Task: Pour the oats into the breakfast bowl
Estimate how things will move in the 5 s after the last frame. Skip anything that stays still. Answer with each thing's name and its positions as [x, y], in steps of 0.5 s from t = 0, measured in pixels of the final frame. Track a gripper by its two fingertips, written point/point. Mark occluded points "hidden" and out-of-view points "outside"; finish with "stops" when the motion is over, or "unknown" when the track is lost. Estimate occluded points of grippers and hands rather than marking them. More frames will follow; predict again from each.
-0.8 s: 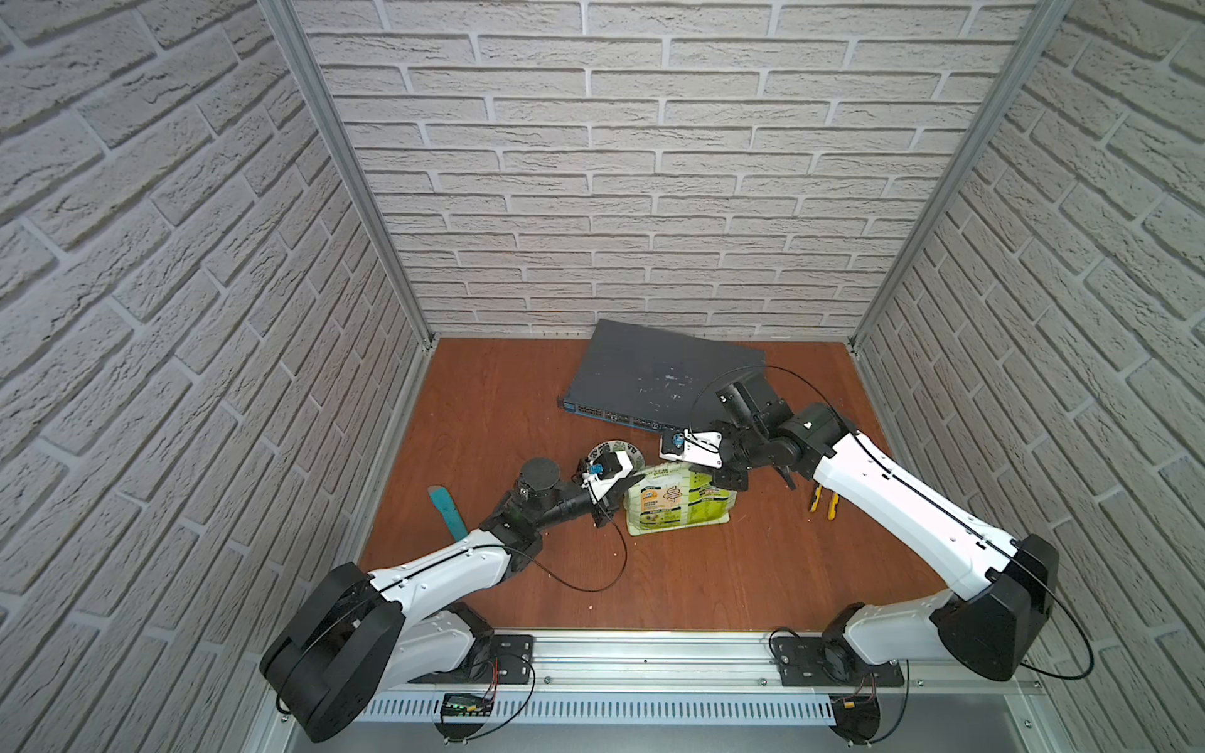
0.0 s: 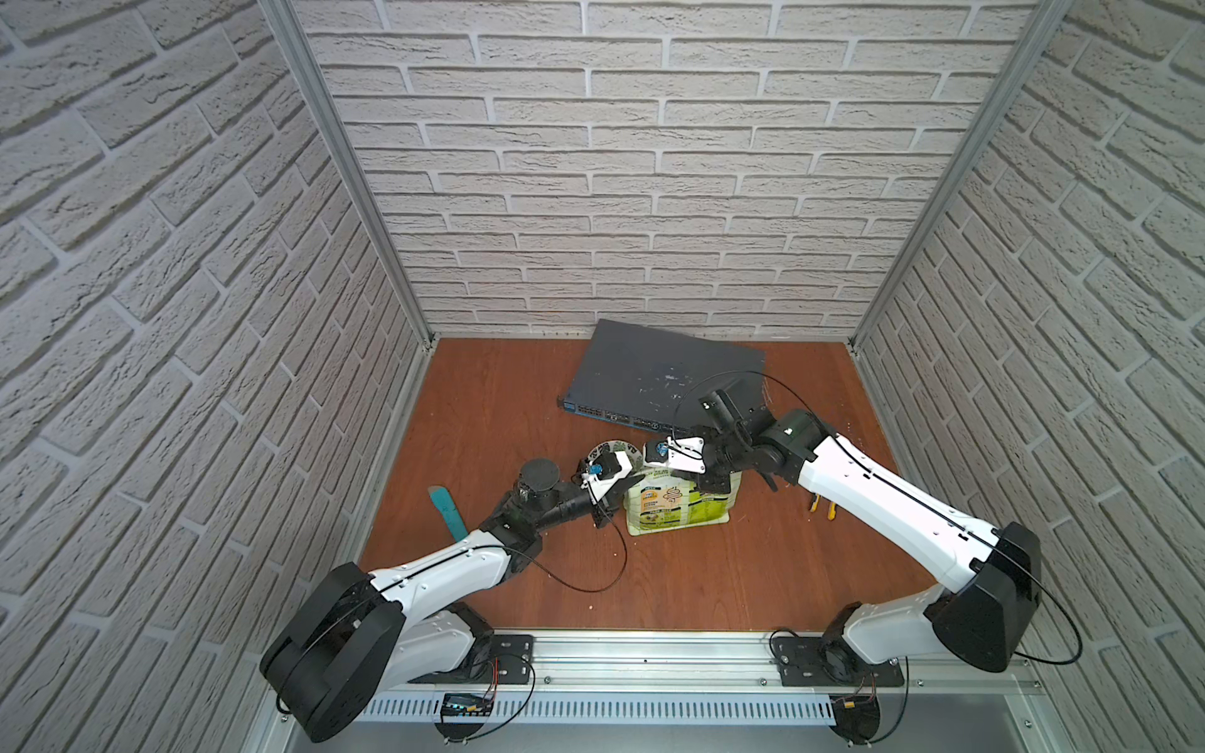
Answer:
green and yellow oats bag: [682, 499] [681, 498] [678, 497] [687, 492] [714, 480] stops
left gripper: [638, 474]/[642, 480] [638, 474]/[642, 480] [639, 473]/[642, 478] [633, 467]/[641, 478] [593, 451]/[622, 475] [521, 443]/[569, 454] [454, 434]/[511, 426] [425, 452]/[484, 437] [440, 446]/[496, 437] [454, 441]/[509, 437] [456, 437]/[511, 434]
right gripper: [699, 488]/[699, 476] [695, 486]/[695, 475] [705, 482]/[705, 471] [716, 478]/[717, 467] [734, 462]/[741, 447] [761, 438]/[779, 424] [816, 432]/[856, 428] [793, 457]/[838, 452] [785, 449]/[832, 444] [777, 440]/[827, 436] [774, 437]/[825, 433]

